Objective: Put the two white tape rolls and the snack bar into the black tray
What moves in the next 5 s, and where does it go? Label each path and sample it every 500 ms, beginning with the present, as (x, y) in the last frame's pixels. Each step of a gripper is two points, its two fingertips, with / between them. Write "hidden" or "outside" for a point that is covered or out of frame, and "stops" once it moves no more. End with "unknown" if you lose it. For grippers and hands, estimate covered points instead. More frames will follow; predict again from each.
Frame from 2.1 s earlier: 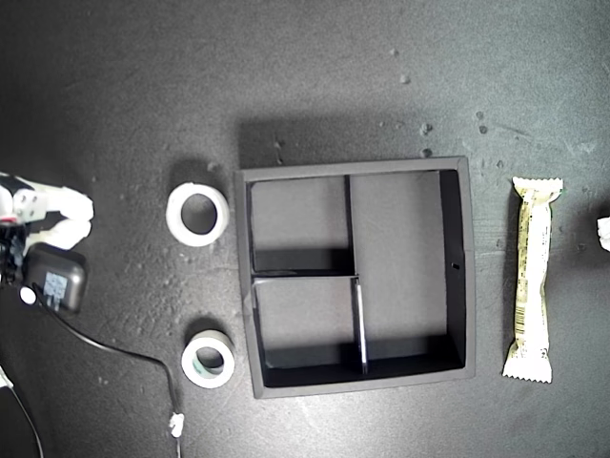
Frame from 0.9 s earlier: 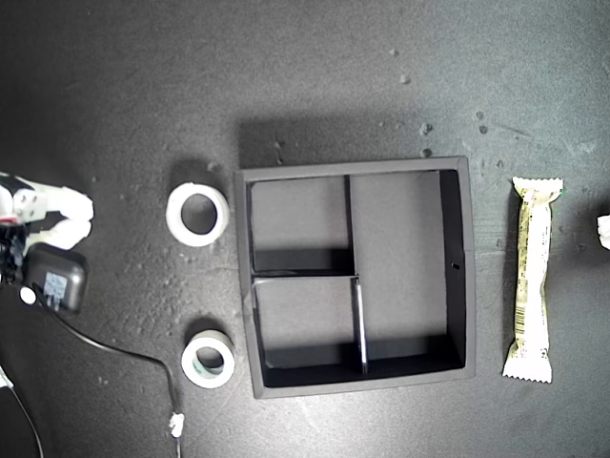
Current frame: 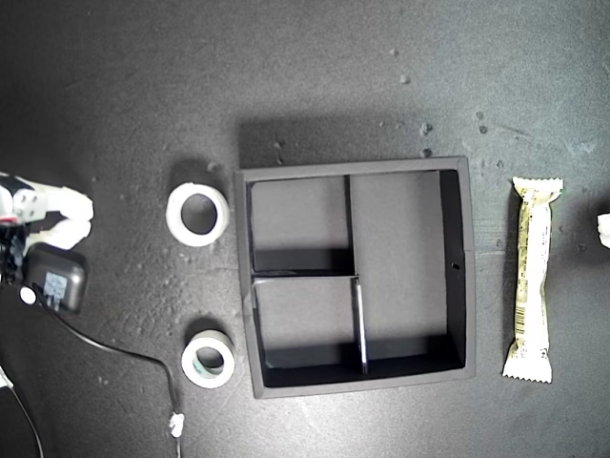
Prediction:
white tape roll: (197, 215) (197, 215) (197, 215) (197, 215) (197, 215) (197, 215) (187, 208) (181, 211) (195, 254) (229, 271) (285, 244)
yellow-green wrapped snack bar: (532, 280) (532, 280) (532, 280) (532, 280) (532, 280) (532, 280) (532, 280) (532, 280) (536, 280) (533, 298) (447, 370)
left gripper: (91, 209)/(89, 227) (91, 209)/(89, 227) (115, 208)/(111, 236) (155, 203)/(147, 247) (213, 215)/(189, 257) (205, 210)/(178, 246) (193, 213)/(179, 243) (186, 225)/(181, 249) (200, 268)/(193, 290) (234, 282)/(222, 305) (290, 250)/(275, 269)
right gripper: (599, 221)/(601, 238) (578, 207)/(577, 225) (583, 205)/(579, 223) (598, 241)/(593, 258) (602, 272)/(600, 285) (602, 277)/(601, 290) (576, 289)/(595, 296) (542, 294)/(581, 297) (498, 276)/(550, 278) (503, 300)/(541, 299) (411, 379)/(453, 370)

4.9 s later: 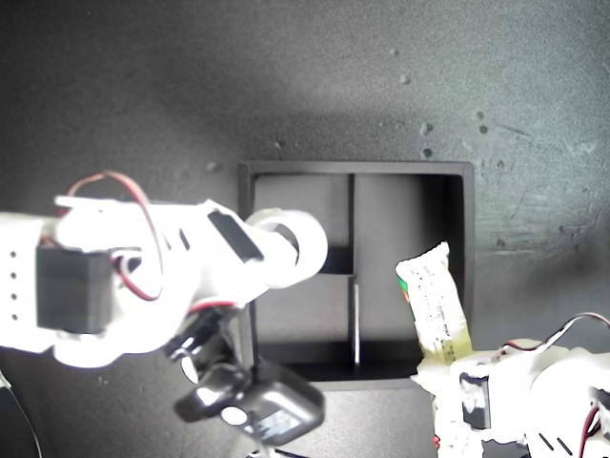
white tape roll: (285, 248) (283, 228) (321, 239) stops
white tape roll: (208, 359) (208, 359) (208, 359) (208, 359) (208, 359) (208, 359) (209, 359) (203, 352) (209, 354) (251, 388) (305, 367)
yellow-green wrapped snack bar: (448, 370) (441, 369) (403, 343) (382, 285) stops
left gripper: (291, 255)/(275, 274) (288, 233)/(275, 250) (309, 228)/(282, 264) (251, 229)/(218, 277) (214, 338)/(192, 373) (219, 373)/(201, 401) (219, 367)/(209, 391) (210, 356)/(203, 379) (214, 353)/(209, 377) (254, 387)/(250, 414) (307, 364)/(304, 390)
right gripper: (413, 378)/(455, 369) (405, 383)/(448, 372) (383, 384)/(437, 358) (424, 323)/(487, 305) outside outside outside outside outside (594, 288)/(598, 302) (574, 293)/(579, 308)

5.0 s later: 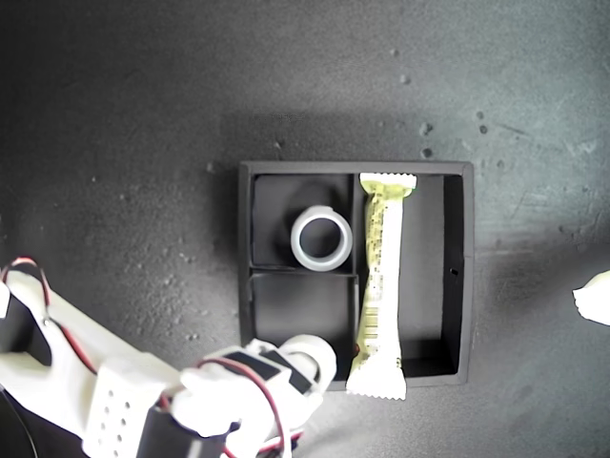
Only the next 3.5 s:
white tape roll: (305, 367) (307, 315) (289, 317) (315, 314) (324, 313) stops
left gripper: (307, 364)/(304, 390) (311, 313)/(307, 336) (326, 310)/(303, 350) (156, 235)/(145, 267) (87, 202)/(86, 221) (89, 205)/(87, 223) (91, 211)/(88, 229) (91, 215)/(89, 232)
right gripper: (574, 293)/(579, 308) (572, 297)/(577, 311) (573, 300)/(578, 314) (598, 257)/(600, 274) (600, 213)/(599, 231) (595, 205)/(595, 222) (598, 214)/(599, 231) (600, 219)/(601, 237)

